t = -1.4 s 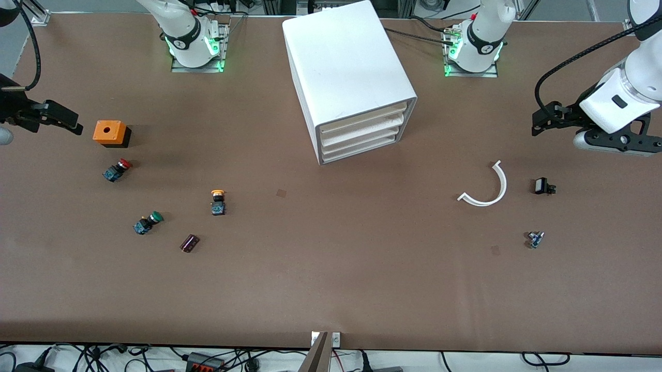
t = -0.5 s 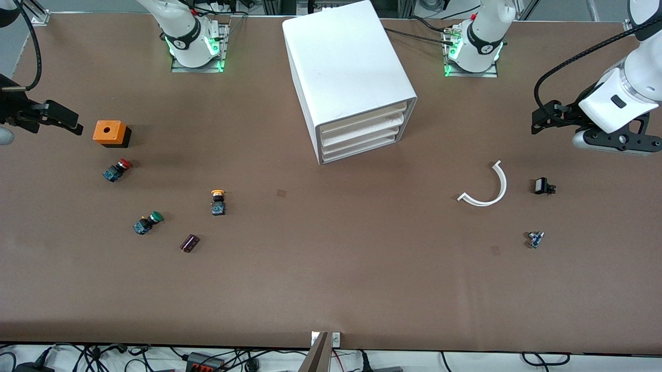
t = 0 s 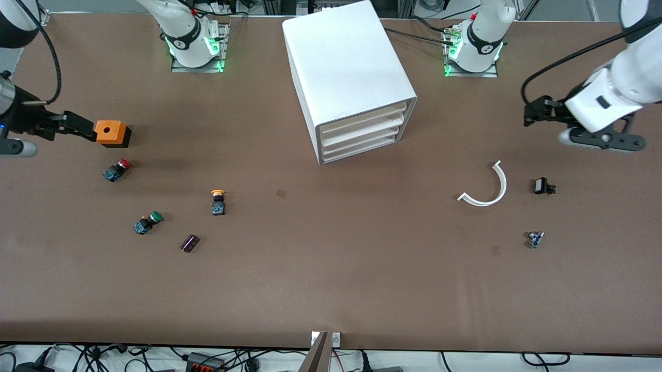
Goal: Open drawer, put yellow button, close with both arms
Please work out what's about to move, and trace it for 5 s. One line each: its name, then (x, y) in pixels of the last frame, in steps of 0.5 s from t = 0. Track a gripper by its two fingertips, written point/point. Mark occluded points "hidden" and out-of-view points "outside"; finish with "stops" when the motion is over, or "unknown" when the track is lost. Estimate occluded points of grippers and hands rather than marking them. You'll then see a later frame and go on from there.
yellow push button: (218, 203) (218, 203) (218, 203) (218, 203) (218, 203) (218, 203) (222, 206) (226, 210) (243, 207) (310, 173) (361, 149)
white drawer: (353, 88) (353, 88) (353, 88) (353, 88) (353, 88) (353, 88) (360, 106) (367, 126) (373, 143) stops
robot's left gripper: (525, 122)/(564, 128) (462, 106)/(492, 119) (420, 114)/(433, 134) (386, 117)/(391, 134) (385, 113)/(386, 130) (377, 110)/(377, 115) (377, 116)/(377, 119) (384, 142)/(384, 145) (398, 165)/(398, 168) (413, 170)/(415, 187) (446, 175)/(461, 190)
robot's right gripper: (56, 137)/(95, 138) (105, 160)/(140, 158) (147, 183)/(178, 179) (180, 203)/(208, 199) (201, 203)/(228, 199) (206, 203)/(226, 200) (205, 209)/(217, 207) (203, 214)/(216, 211) (252, 207)/(265, 200) (319, 169)/(332, 161) (353, 148)/(367, 141)

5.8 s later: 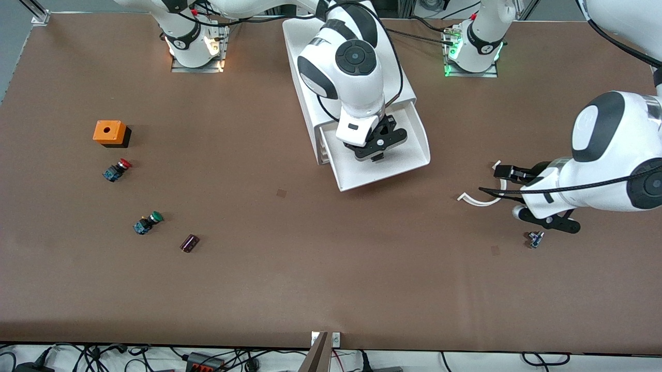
white drawer: (373, 144) (373, 144) (373, 144) (373, 144) (369, 133) (365, 120) (360, 108) (357, 99) (354, 92) stops
robot's left gripper: (498, 174)/(532, 183) (494, 179)/(529, 184) (477, 184)/(512, 182) (428, 195)/(460, 188) (394, 191)/(423, 183) (377, 173)/(406, 166) (362, 144)/(392, 140) (361, 135)/(390, 132) (362, 131)/(392, 128) (363, 132)/(393, 128) (423, 163)/(459, 160)
robot's right gripper: (364, 151)/(377, 145) (361, 150)/(381, 143) (349, 151)/(382, 143) (275, 178)/(313, 177) (167, 203)/(205, 205) (95, 203)/(133, 207) (44, 176)/(85, 180) (24, 156)/(67, 158) (41, 138)/(82, 140) (42, 133)/(82, 135) (42, 133)/(82, 135)

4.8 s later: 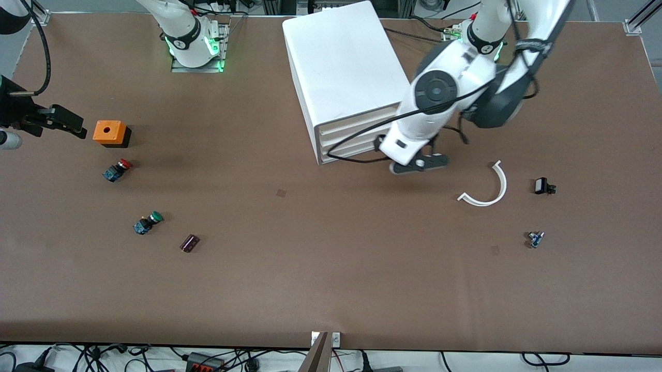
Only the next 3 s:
robot's left gripper: (386, 149)/(418, 144) (482, 170)/(522, 173) (542, 147)/(585, 153) (538, 142)/(580, 148) (537, 140)/(579, 146) stops

